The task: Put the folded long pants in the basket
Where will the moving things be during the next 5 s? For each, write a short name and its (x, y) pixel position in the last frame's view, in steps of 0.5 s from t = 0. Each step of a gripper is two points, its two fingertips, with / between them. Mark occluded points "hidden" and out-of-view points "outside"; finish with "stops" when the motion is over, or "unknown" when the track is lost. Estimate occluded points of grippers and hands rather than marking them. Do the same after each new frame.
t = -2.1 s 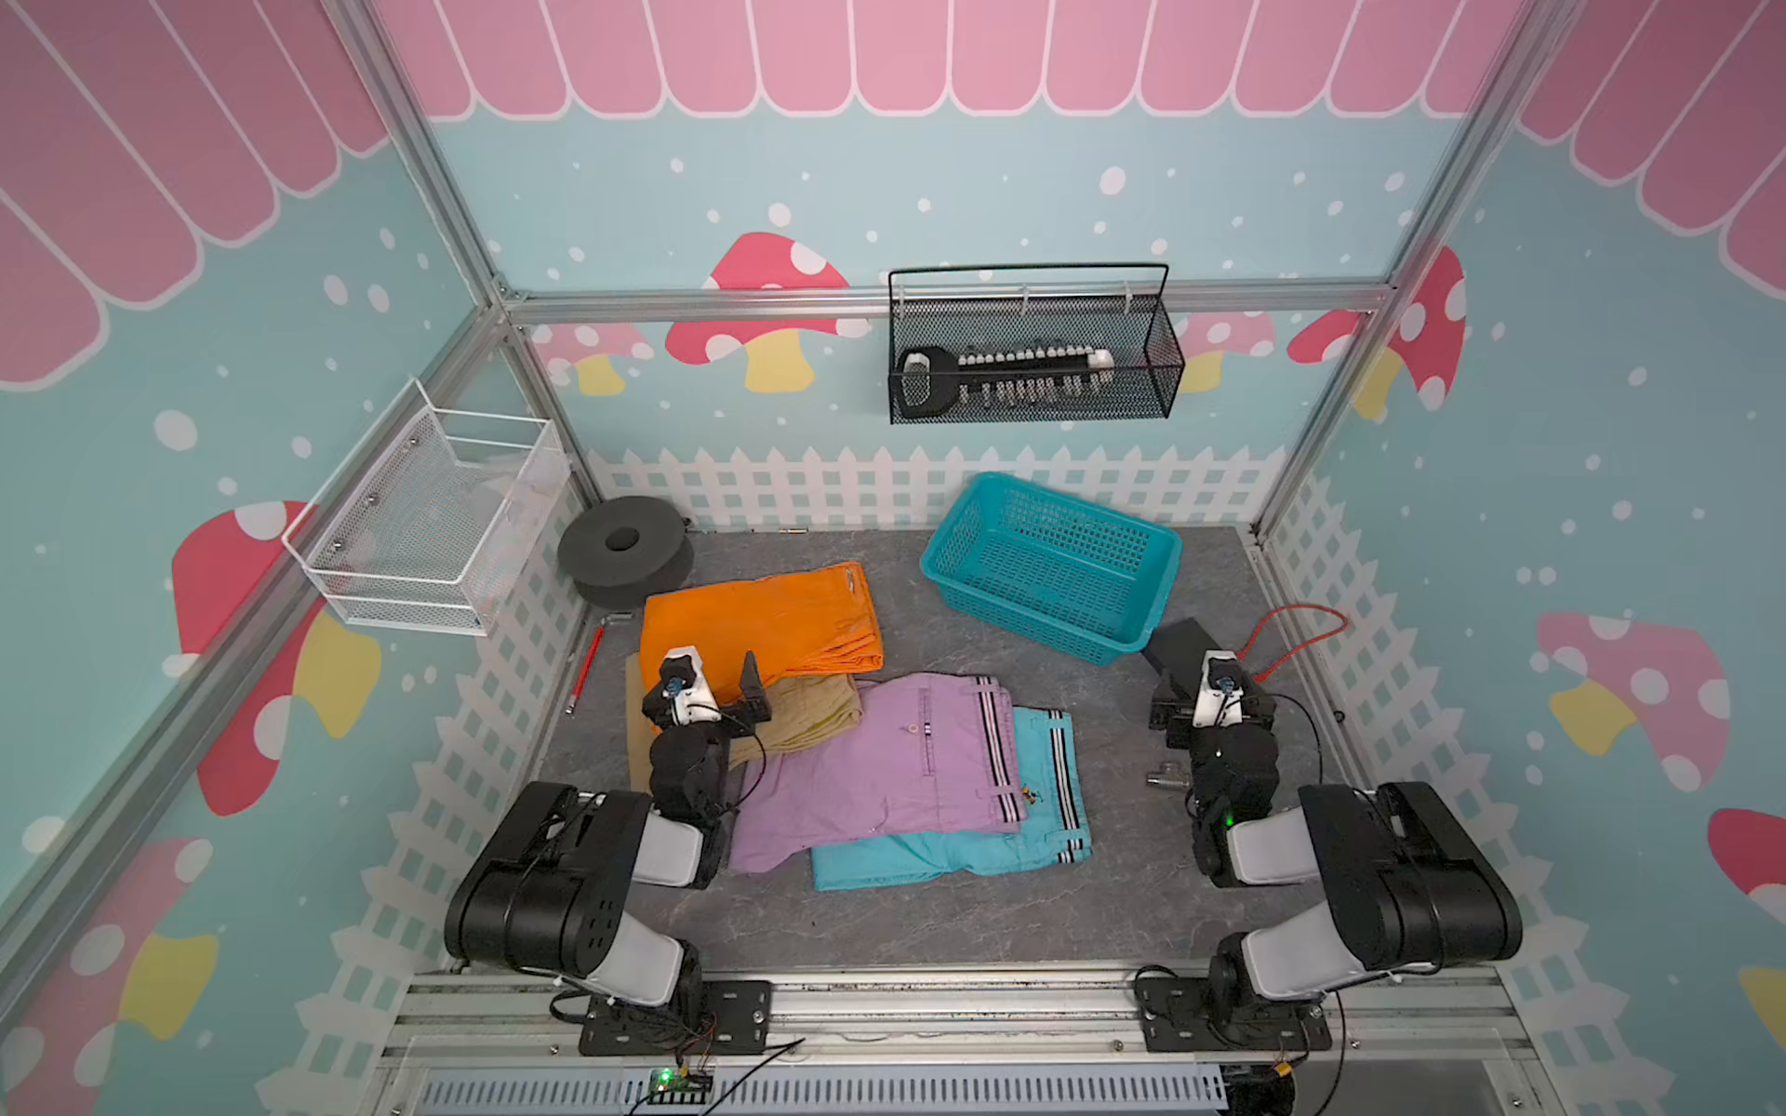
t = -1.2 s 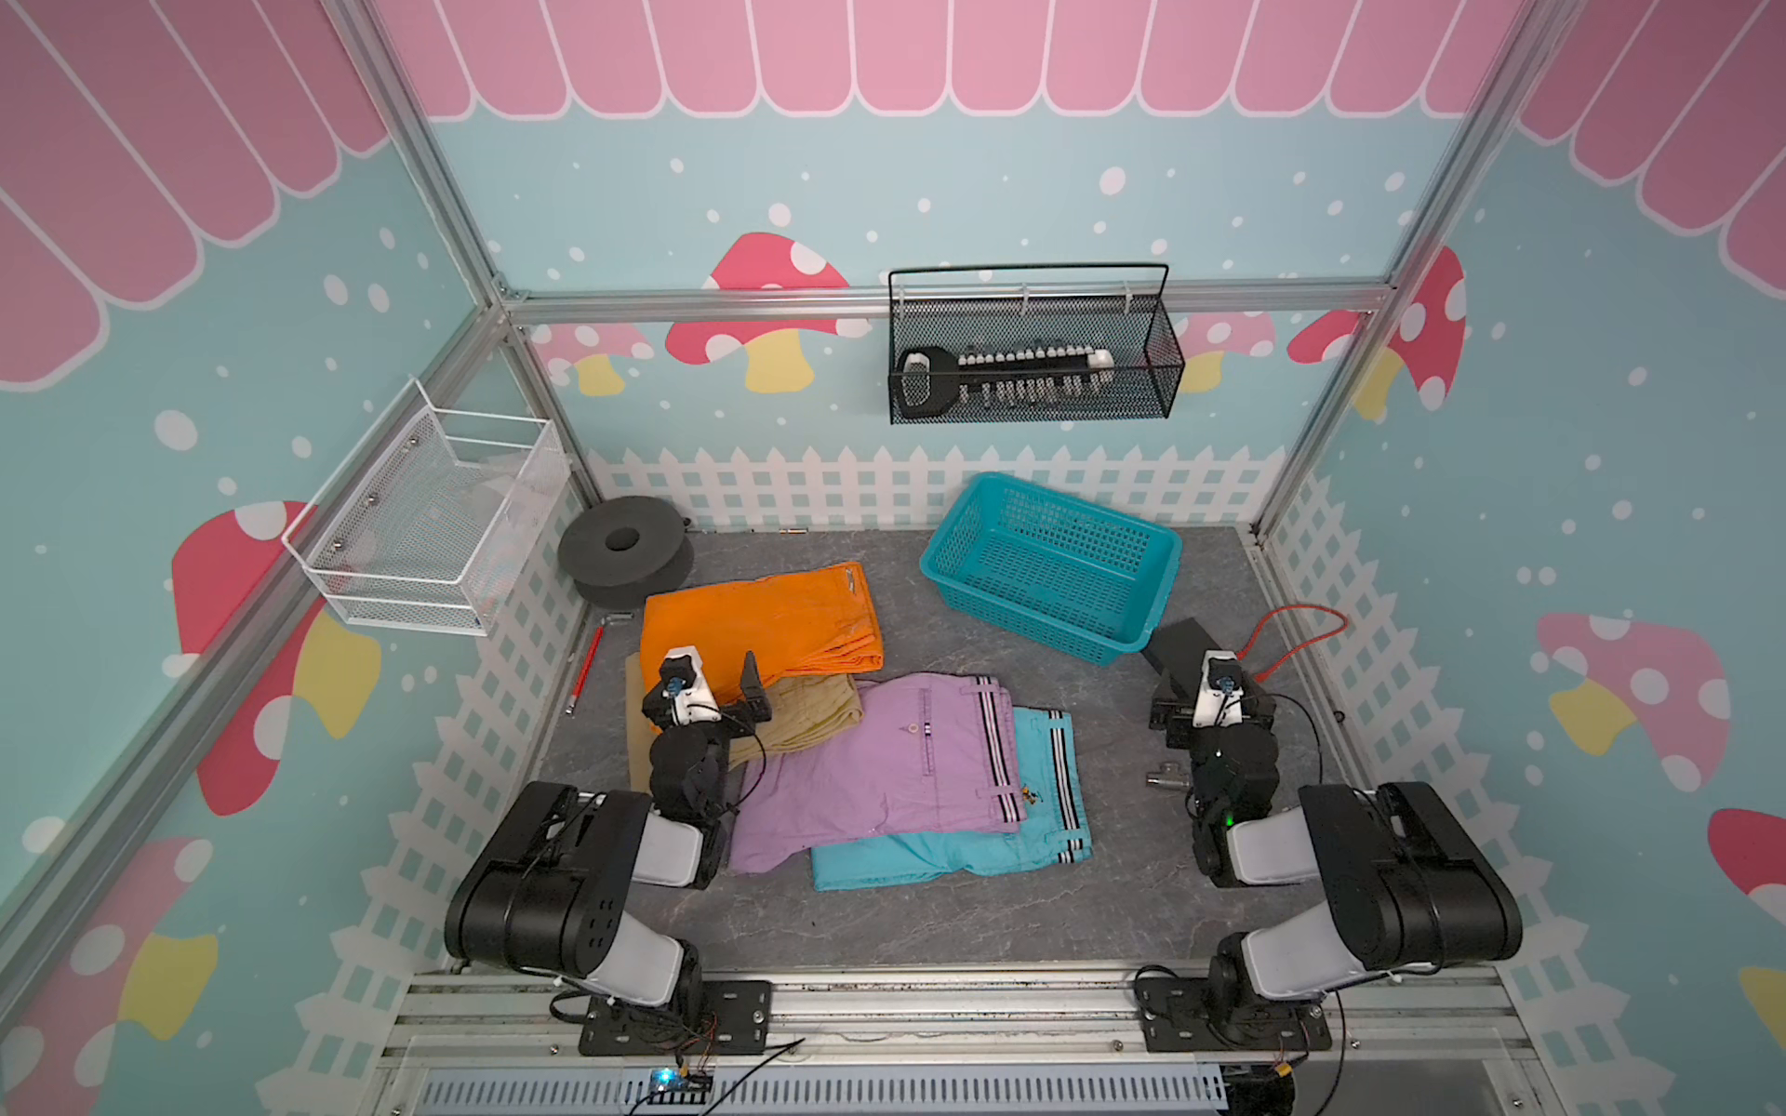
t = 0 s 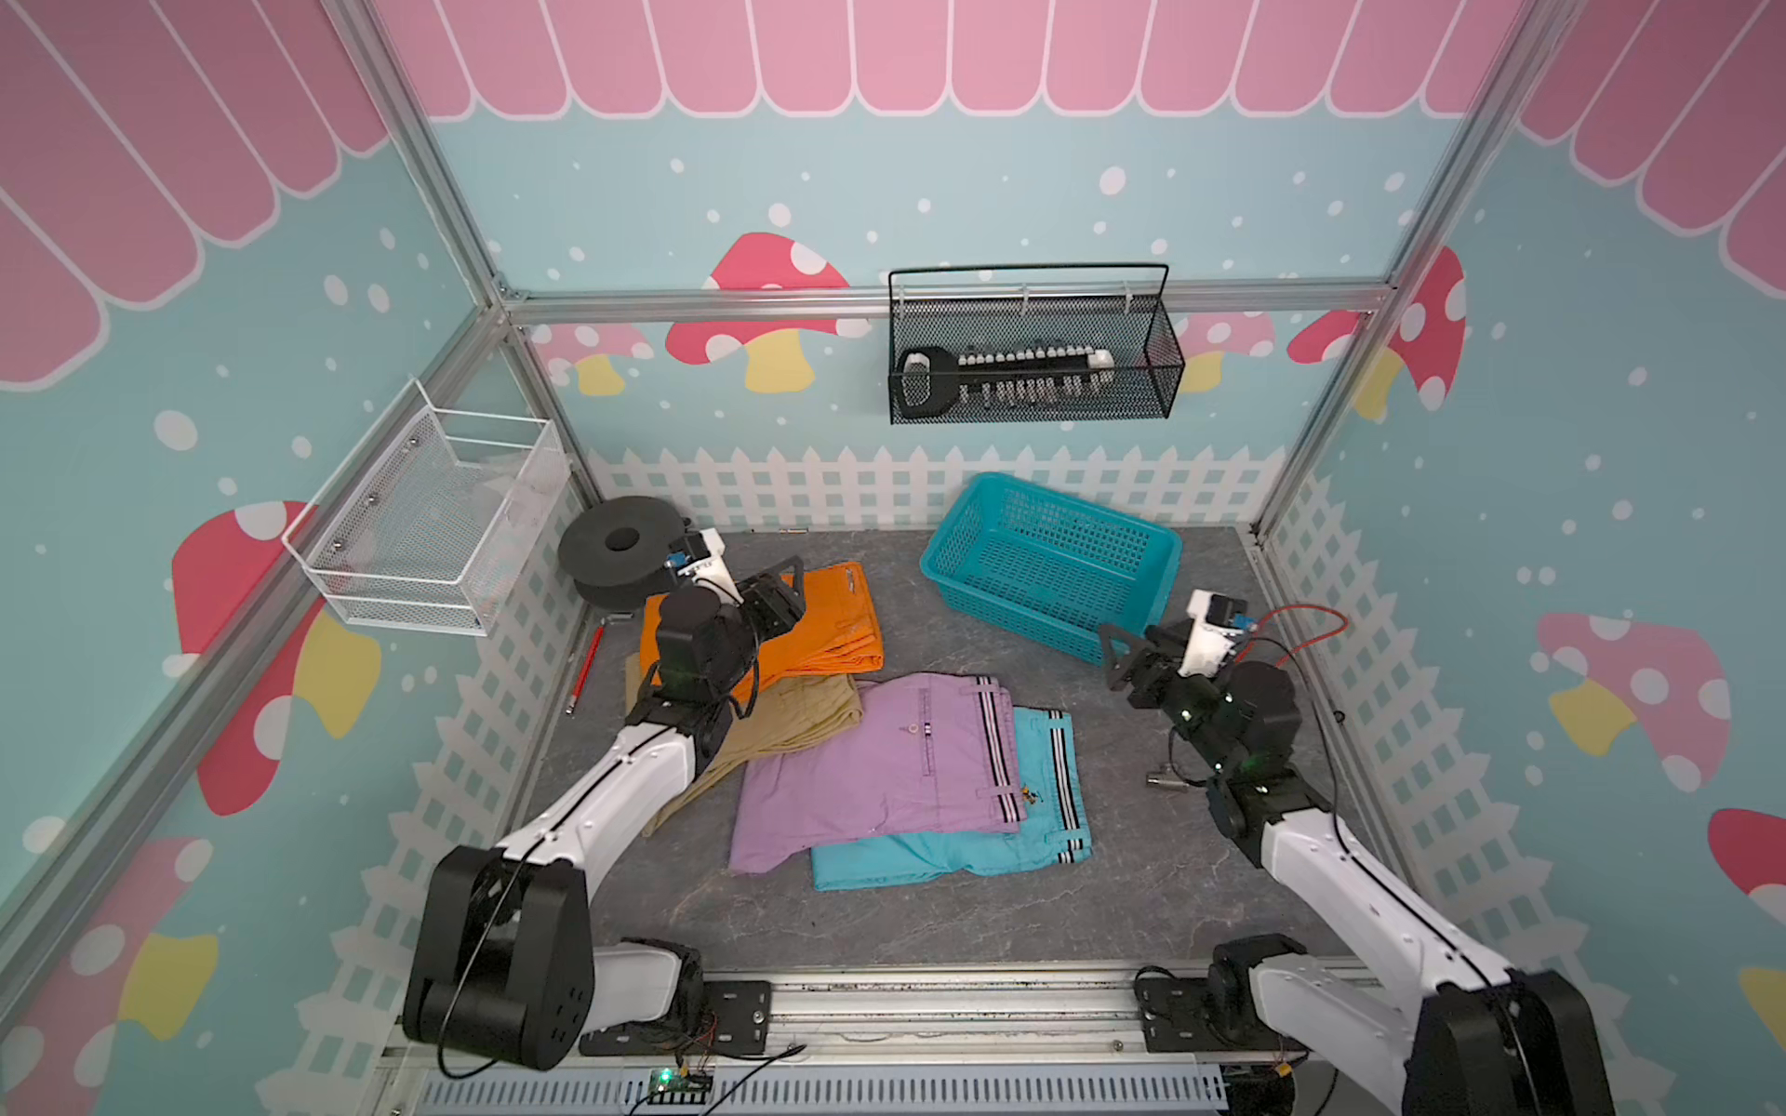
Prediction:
teal plastic basket: (1049, 566) (1049, 566) (1049, 566) (1030, 595) (1016, 617) (1018, 617) (1021, 617) (1058, 605) stops
robot's left gripper: (770, 577)/(801, 563) (864, 613)/(895, 603) (863, 665)/(893, 655) (850, 647)/(880, 638) (837, 644)/(868, 633) (810, 630)/(838, 615) (719, 669)/(743, 645) (720, 661)/(744, 637) (725, 663)/(748, 639) (732, 663)/(756, 640) (740, 661)/(766, 639)
robot's right gripper: (1102, 626)/(1145, 630) (1079, 590)/(1133, 598) (1009, 536)/(1047, 538) (982, 612)/(1011, 614) (963, 646)/(996, 646) (893, 563)/(924, 563) (813, 619)/(846, 617) (842, 590)/(879, 592) (832, 591)/(868, 593) (844, 618)/(882, 621) (847, 635)/(883, 645)

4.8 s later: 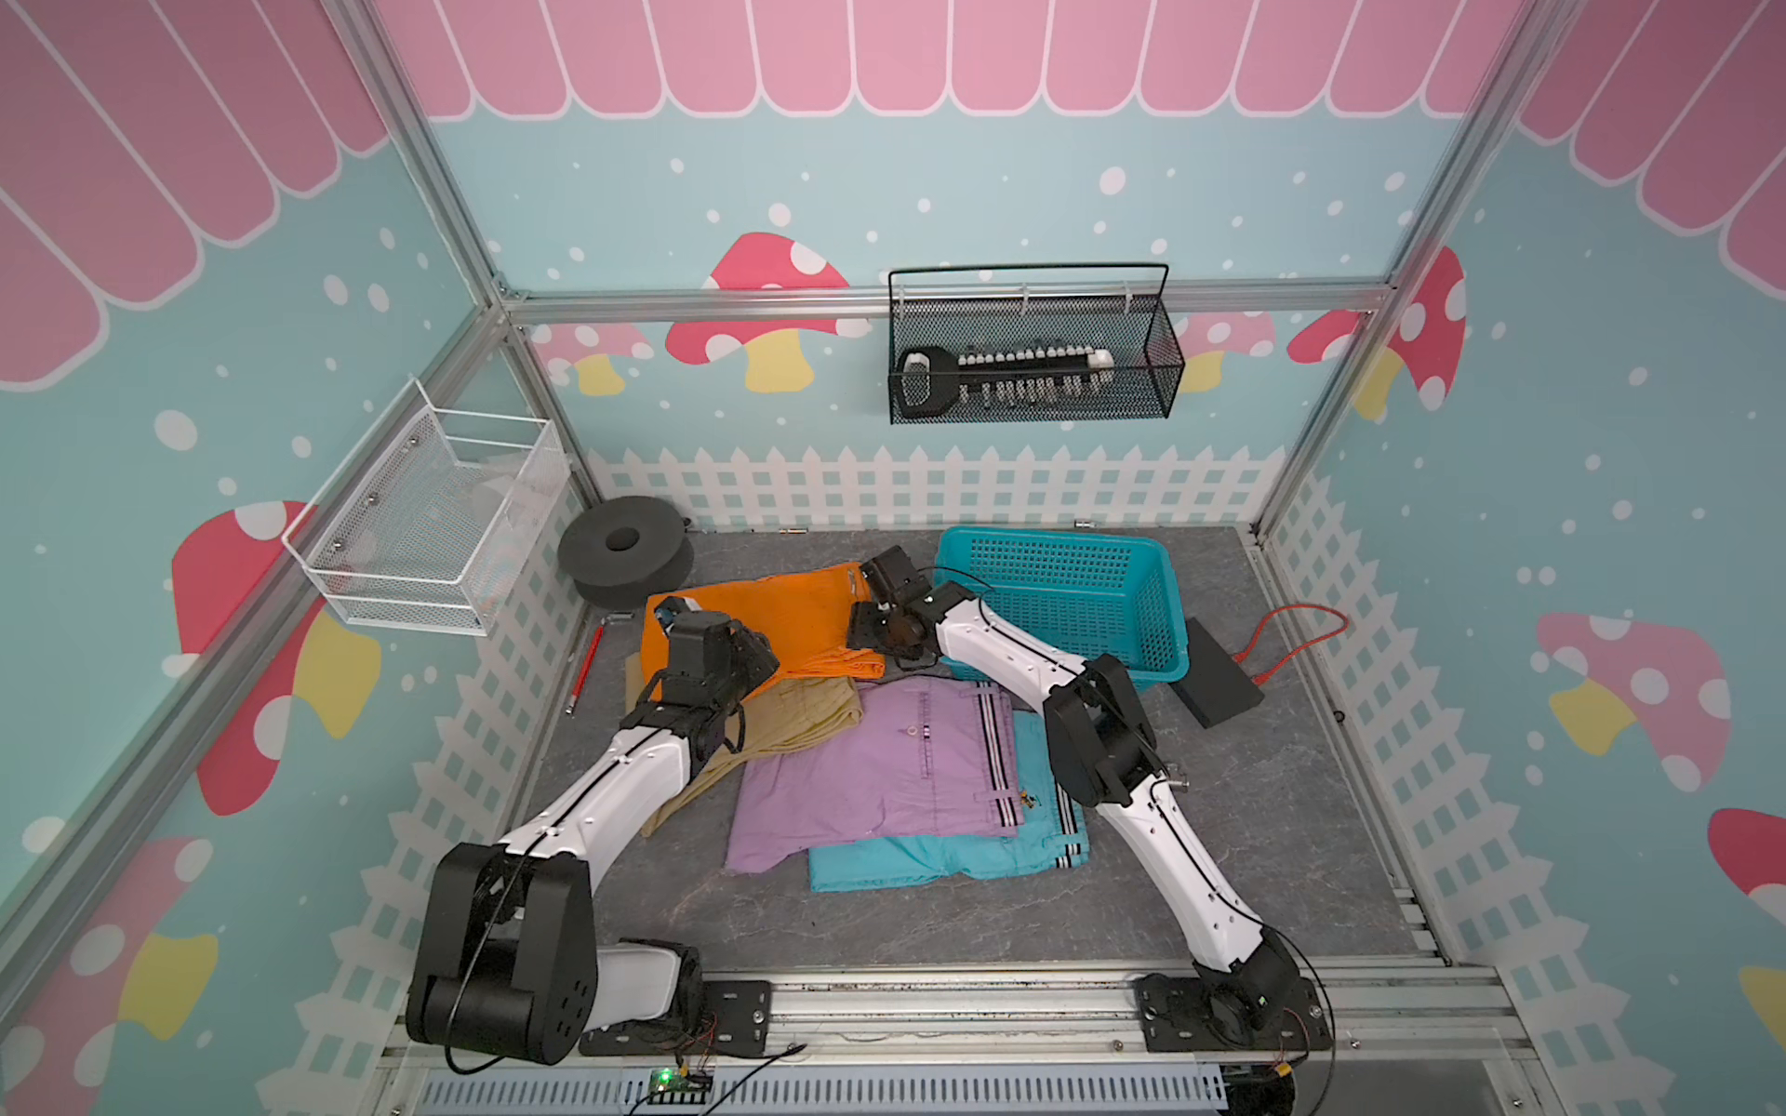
folded orange pants: (759, 631) (759, 631) (759, 631) (788, 622) (818, 614) (818, 614) (818, 614) (835, 607) (935, 579) (1021, 571) (1049, 580)
robot's left gripper: (739, 661)/(765, 639) (740, 661)/(766, 640) (731, 668)/(758, 645) (743, 678)/(774, 652) (707, 677)/(732, 650) (712, 691)/(733, 665) (734, 668)/(735, 668) (728, 641)/(729, 640) (845, 570)/(847, 569) (927, 552)/(929, 552) (954, 570)/(955, 570)
robot's right gripper: (849, 634)/(888, 641) (839, 634)/(868, 645) (842, 633)/(852, 636) (838, 610)/(849, 609) (893, 580)/(903, 580) (892, 582)/(902, 581) (889, 584)/(899, 583) (888, 568)/(898, 566) (1030, 573)/(1041, 573) (1119, 569)/(1130, 571) (1128, 587)/(1139, 589)

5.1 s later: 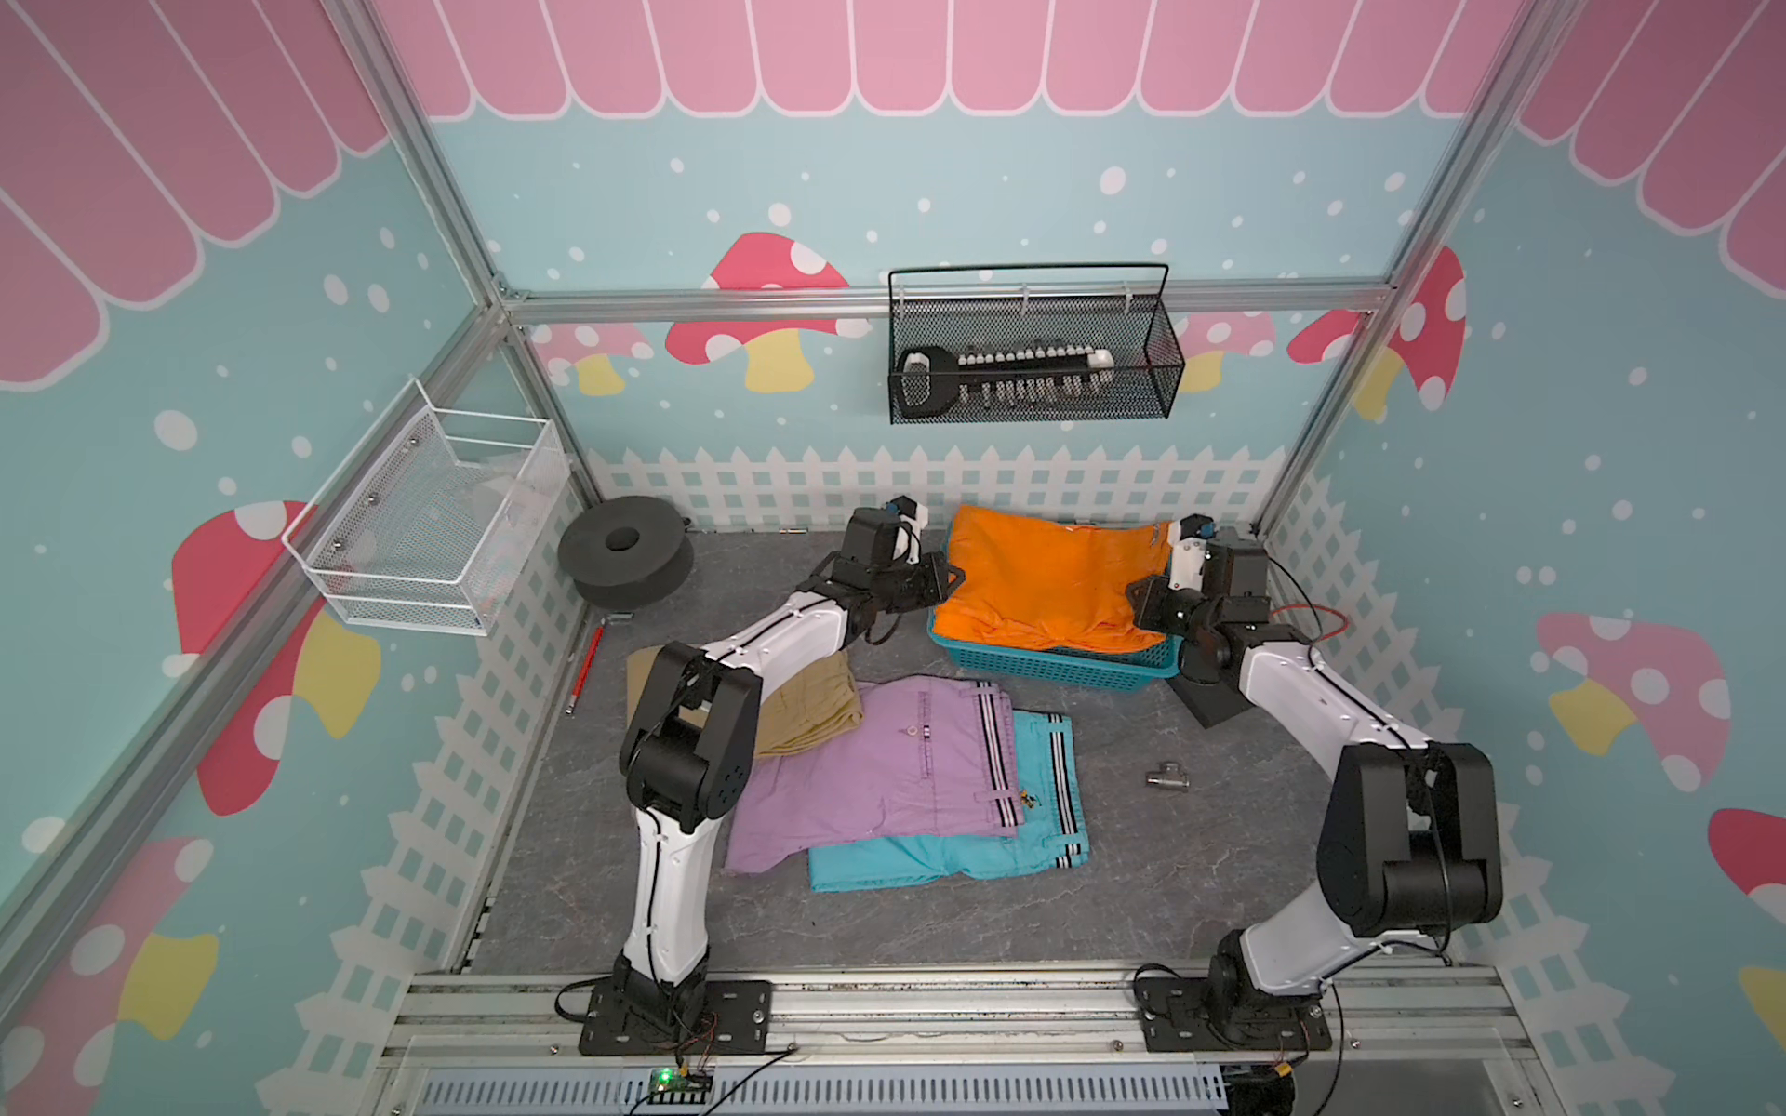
robot's left gripper: (961, 577)/(962, 576) (964, 587)/(966, 587) (962, 595)/(964, 595) (952, 592)/(968, 589) (999, 549)/(1002, 549) (1009, 618)/(1009, 618) (1004, 617)/(1011, 616) (937, 561)/(954, 559) (763, 683)/(774, 674) (732, 682)/(742, 672) (730, 683)/(741, 673)
robot's right gripper: (1130, 588)/(1140, 590) (1132, 615)/(1143, 617) (1128, 617)/(1139, 618) (1122, 606)/(1155, 611) (1117, 563)/(1133, 566) (1110, 626)/(1122, 629) (1105, 631)/(1124, 635) (1087, 550)/(1114, 556) (891, 620)/(920, 620) (827, 658)/(861, 657) (821, 677)/(855, 676)

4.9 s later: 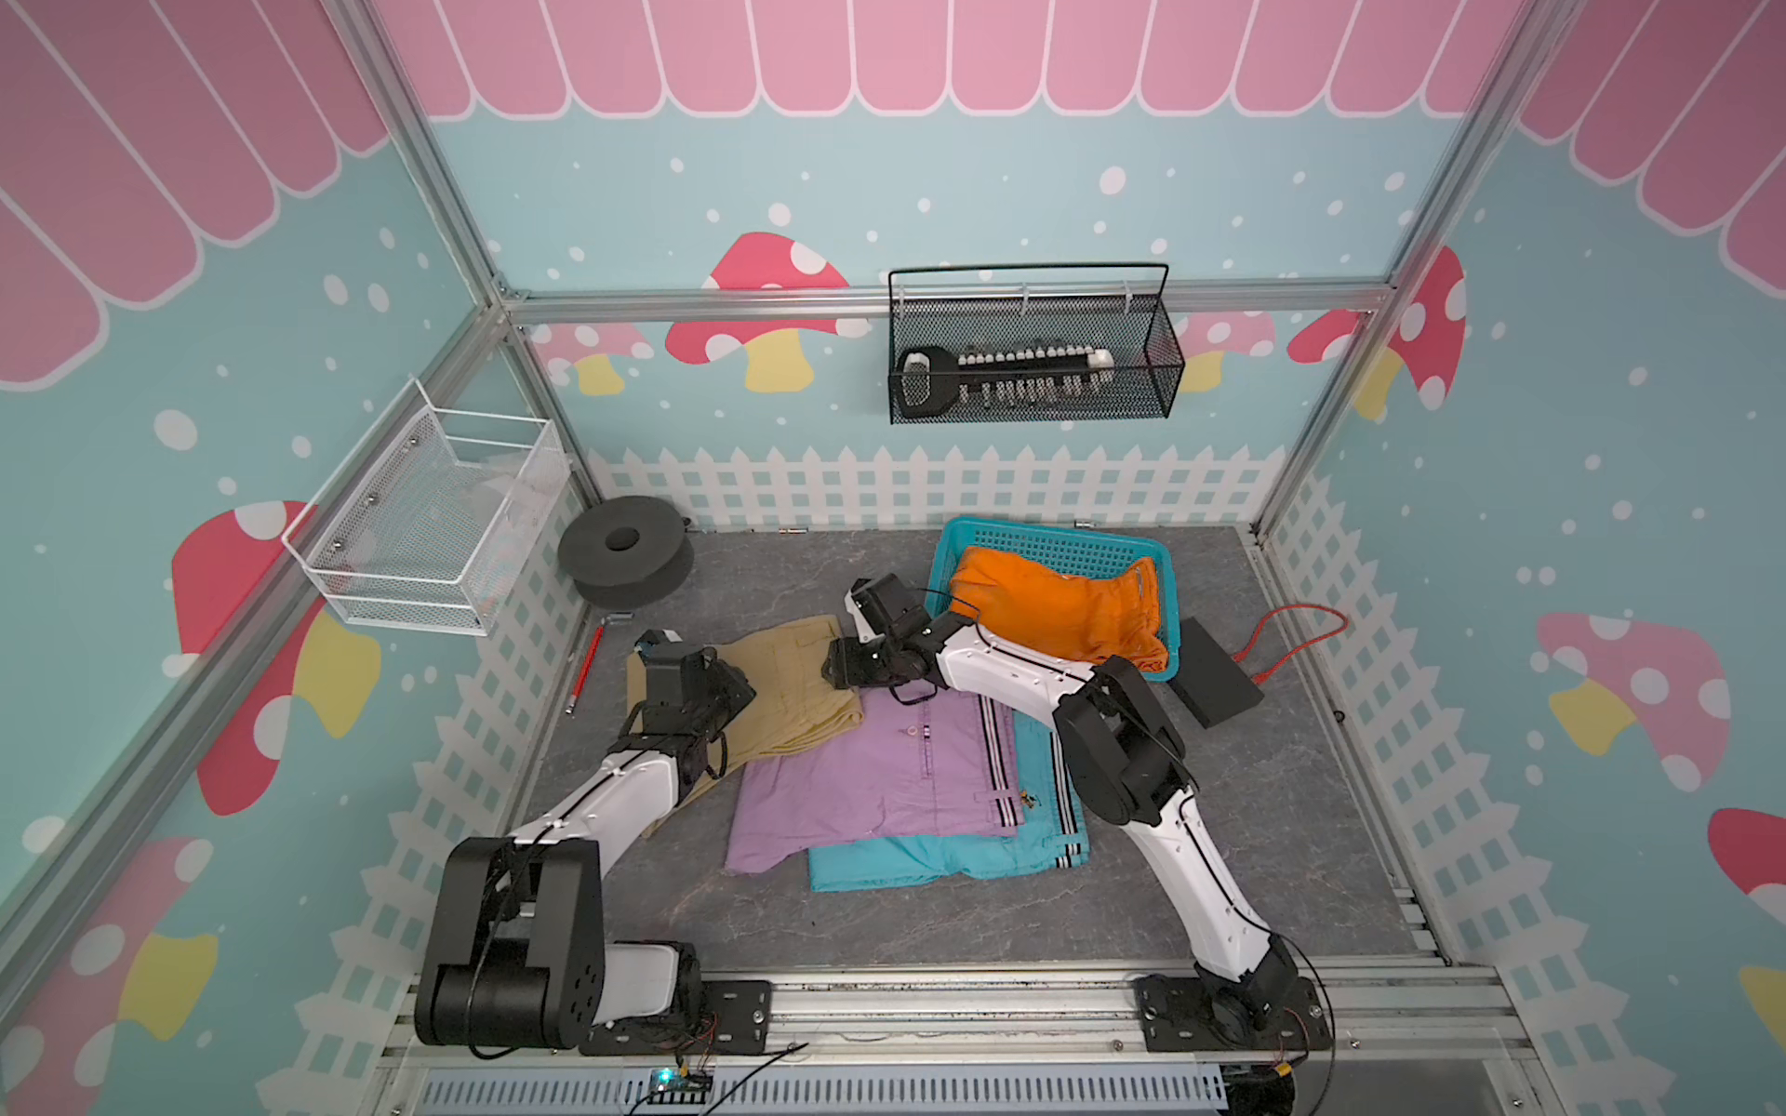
folded khaki pants: (734, 709) (739, 706) (764, 691) (785, 681) (787, 681) (789, 683) (790, 684) (792, 649) (923, 595) (1030, 564) (1048, 585)
robot's left gripper: (730, 683)/(741, 673) (728, 685)/(740, 674) (724, 686)/(742, 670) (695, 713)/(714, 691) (692, 731)/(708, 709) (688, 733)/(705, 711) (705, 714)/(708, 711) (688, 671)/(691, 667) (835, 538)/(838, 536) (944, 529)/(947, 527) (985, 553)/(988, 553)
robot's right gripper: (824, 672)/(858, 671) (818, 677)/(824, 677) (822, 648)/(827, 647) (858, 624)/(863, 623) (860, 624)/(865, 623) (865, 628)/(870, 627) (869, 635)/(874, 634) (869, 608)/(874, 606) (1017, 551)/(1022, 550) (1122, 566)/(1127, 567) (1145, 593)/(1151, 595)

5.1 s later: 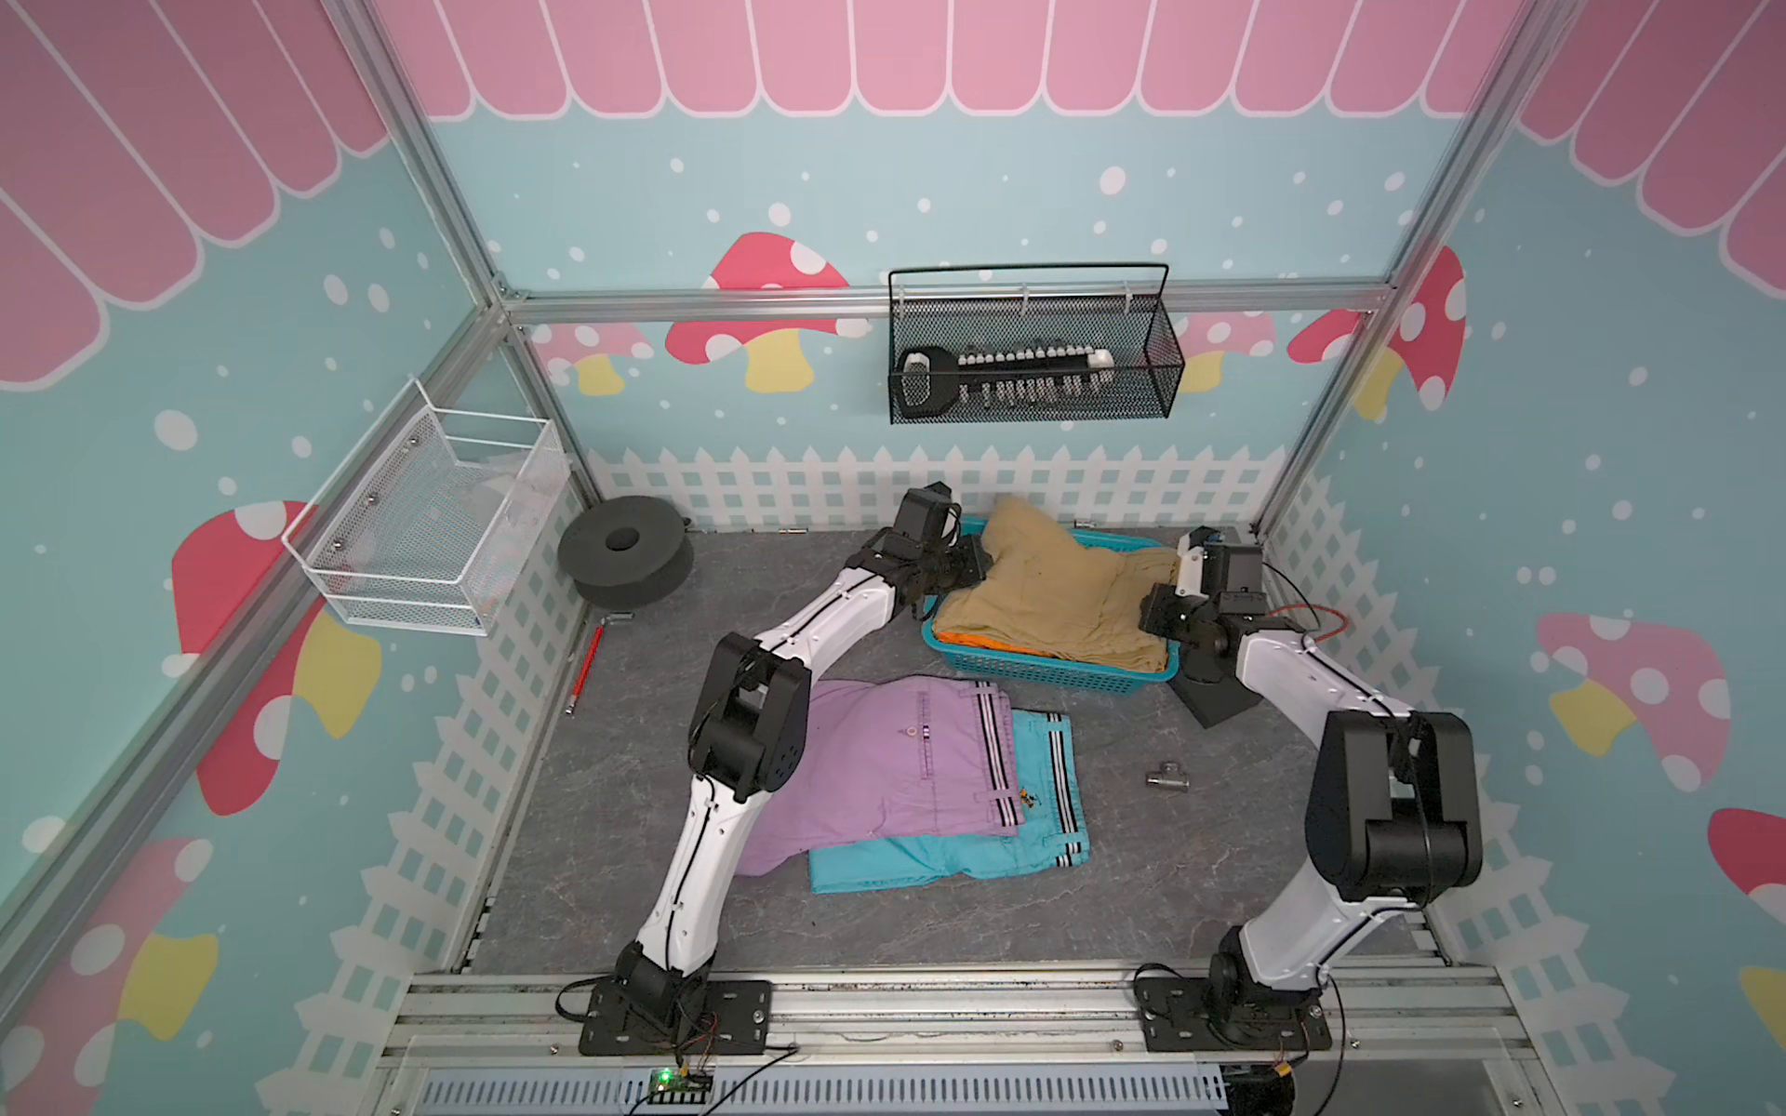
robot's left gripper: (986, 562)/(989, 561) (975, 567)/(979, 566) (968, 555)/(972, 554) (961, 567)/(968, 565) (961, 522)/(969, 521) (1006, 611)/(1006, 611) (998, 609)/(998, 608) (987, 526)/(990, 525) (969, 535)/(973, 533) (897, 554)/(909, 550) (848, 728)/(862, 722)
robot's right gripper: (1146, 604)/(1152, 605) (1146, 603)/(1151, 605) (1140, 599)/(1146, 601) (1138, 602)/(1144, 604) (1147, 569)/(1168, 575) (1124, 616)/(1131, 619) (1119, 621)/(1130, 625) (1114, 551)/(1125, 556) (1114, 568)/(1124, 572) (1083, 564)/(1109, 570) (1015, 730)/(1043, 733)

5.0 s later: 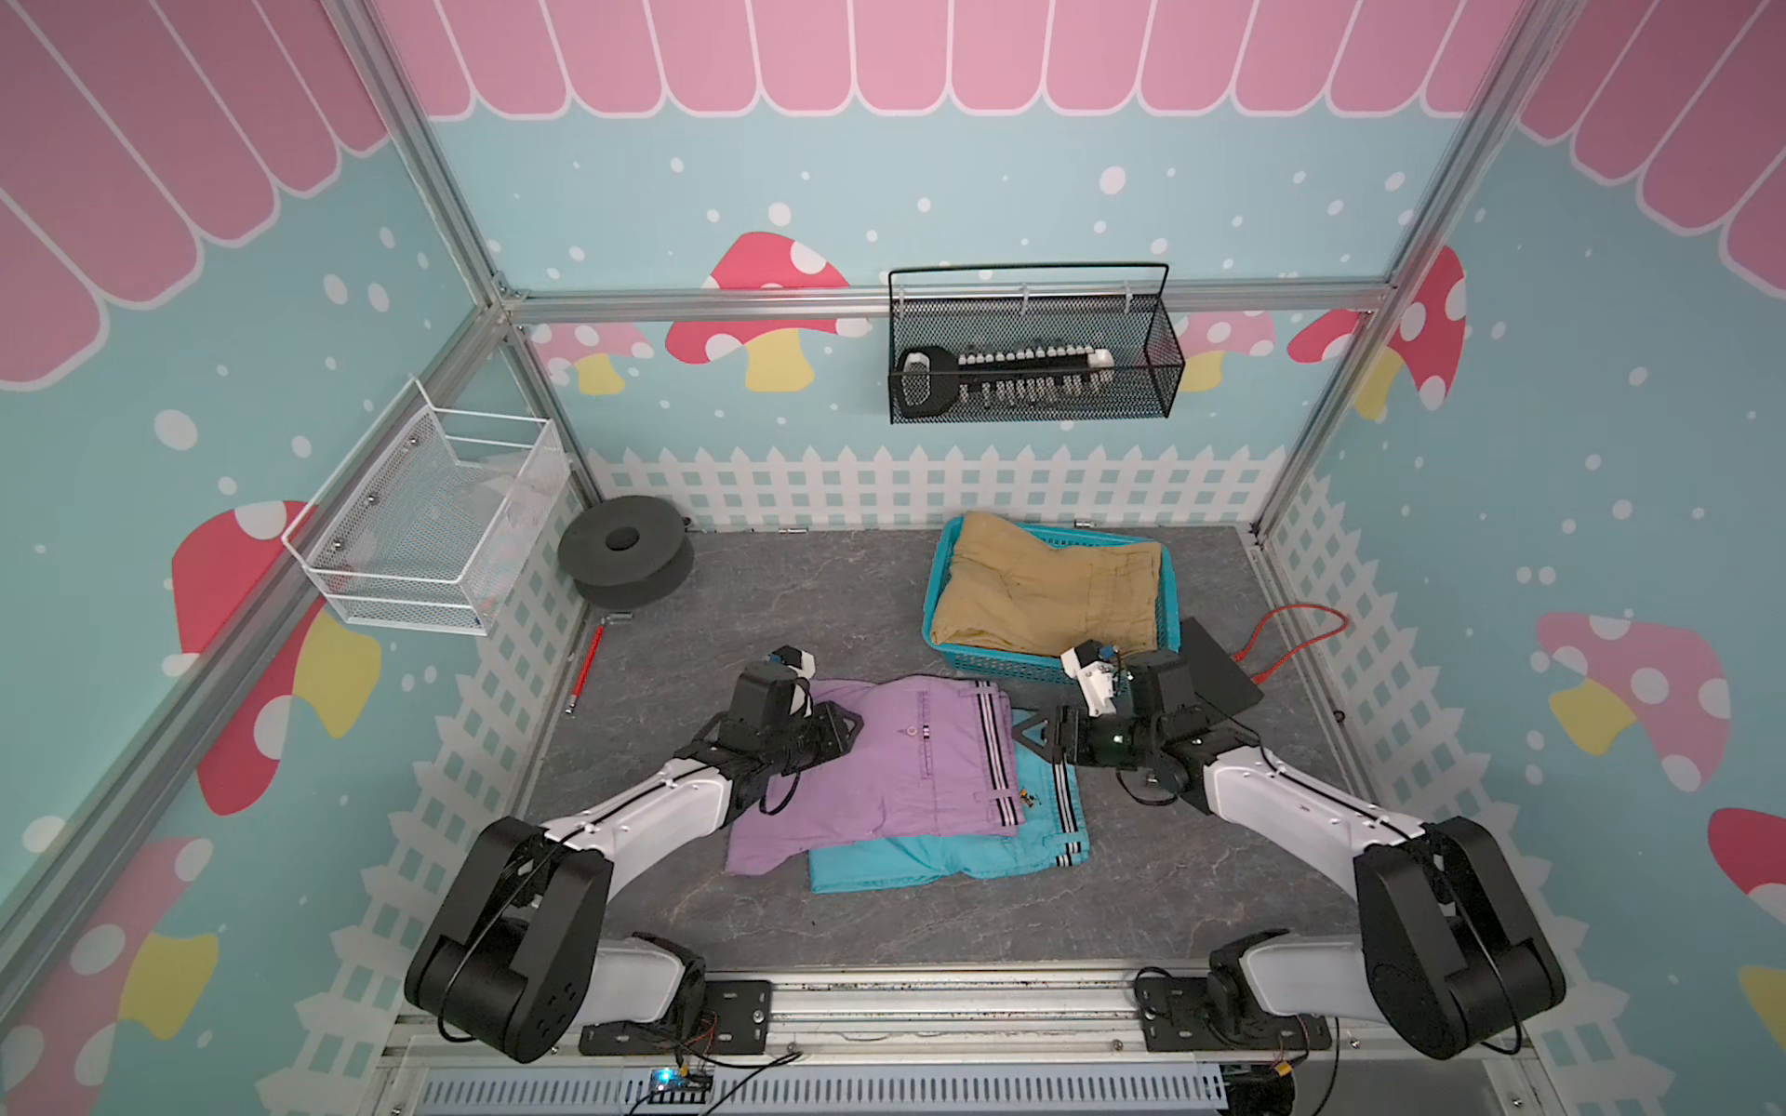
folded purple pants: (871, 764) (871, 764) (871, 764) (881, 759) (887, 759) (887, 759) (911, 667) (971, 569) (1040, 572) (1049, 579) (1049, 583)
robot's left gripper: (848, 728)/(862, 723) (843, 719)/(856, 714) (842, 723)/(856, 717) (801, 717)/(828, 703) (752, 776)/(776, 757) (773, 763)/(773, 763) (751, 680)/(751, 679) (851, 535)/(851, 535) (949, 516)/(949, 516) (960, 530)/(961, 530) (941, 549)/(951, 542)
robot's right gripper: (1013, 732)/(1041, 735) (992, 753)/(1016, 760) (981, 760)/(990, 764) (990, 738)/(993, 738) (999, 752)/(1002, 752) (1000, 752)/(1003, 752) (998, 698)/(1000, 697) (1090, 585)/(1094, 586) (1139, 590)/(1142, 591) (1164, 589)/(1167, 592) (1149, 596)/(1161, 606)

